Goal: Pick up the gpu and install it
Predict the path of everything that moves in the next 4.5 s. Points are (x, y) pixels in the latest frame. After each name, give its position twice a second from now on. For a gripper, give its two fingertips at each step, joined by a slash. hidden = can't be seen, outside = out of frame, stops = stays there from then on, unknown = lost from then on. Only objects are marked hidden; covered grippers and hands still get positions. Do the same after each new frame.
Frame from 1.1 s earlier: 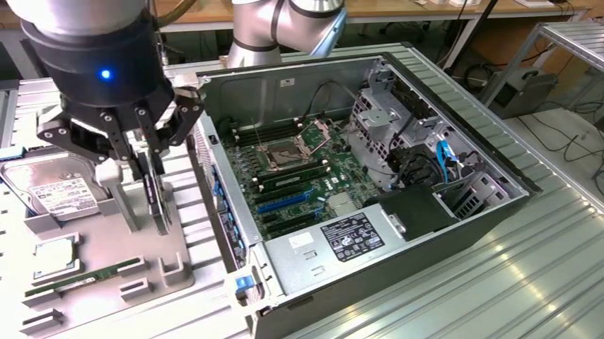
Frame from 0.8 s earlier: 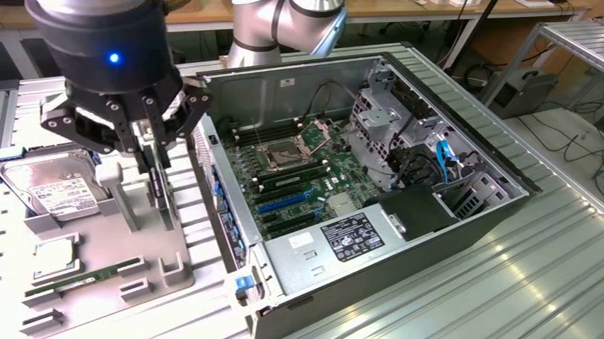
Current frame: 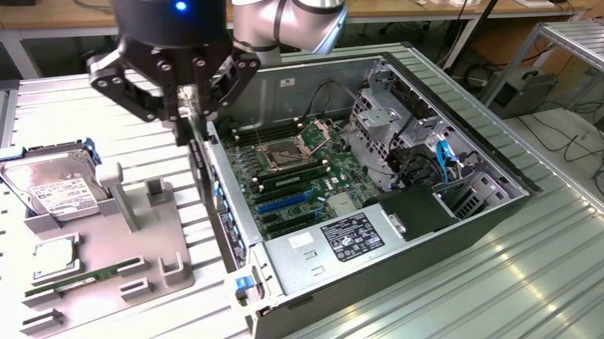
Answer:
graphics card: (198, 153) (222, 149) (243, 147) (261, 147) (276, 145) (291, 143) (306, 141) (319, 140) (324, 138) (327, 137)
gripper: (198, 138)/(182, 142) (219, 133)/(204, 136) (242, 129)/(228, 132) (261, 130)/(247, 133) (277, 130)/(264, 132) (294, 129)/(282, 132) (308, 128)/(297, 131) (321, 128)/(311, 130) (330, 127)/(320, 129) (330, 127)/(320, 129)

